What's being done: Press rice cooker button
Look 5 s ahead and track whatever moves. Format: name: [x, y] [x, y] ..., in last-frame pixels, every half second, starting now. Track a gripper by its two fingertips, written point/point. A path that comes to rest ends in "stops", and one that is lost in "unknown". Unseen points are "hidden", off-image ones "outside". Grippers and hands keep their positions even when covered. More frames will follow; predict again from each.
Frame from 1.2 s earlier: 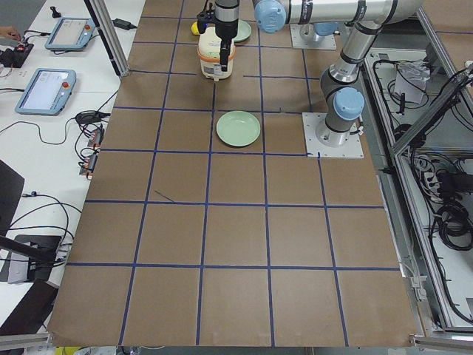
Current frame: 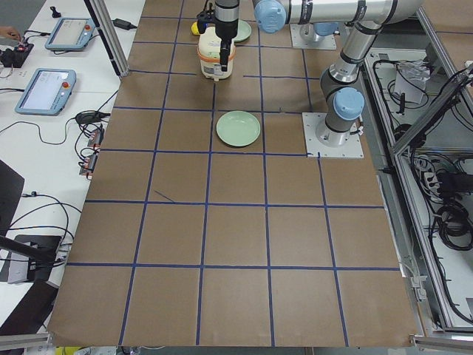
left gripper: [223, 31]/[223, 30] [223, 32]/[223, 31] [223, 33]/[223, 32] [222, 34]/[222, 33] [222, 35]/[222, 34] [222, 36]/[222, 35] [222, 37]/[222, 37] [222, 39]/[222, 38] stops

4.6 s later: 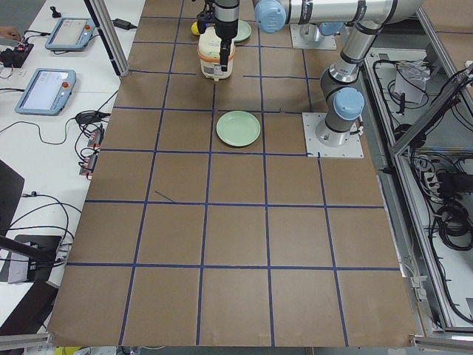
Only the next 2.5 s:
white rice cooker lid: [215, 39] [215, 39] [214, 37] [212, 34] [208, 31] [207, 31]

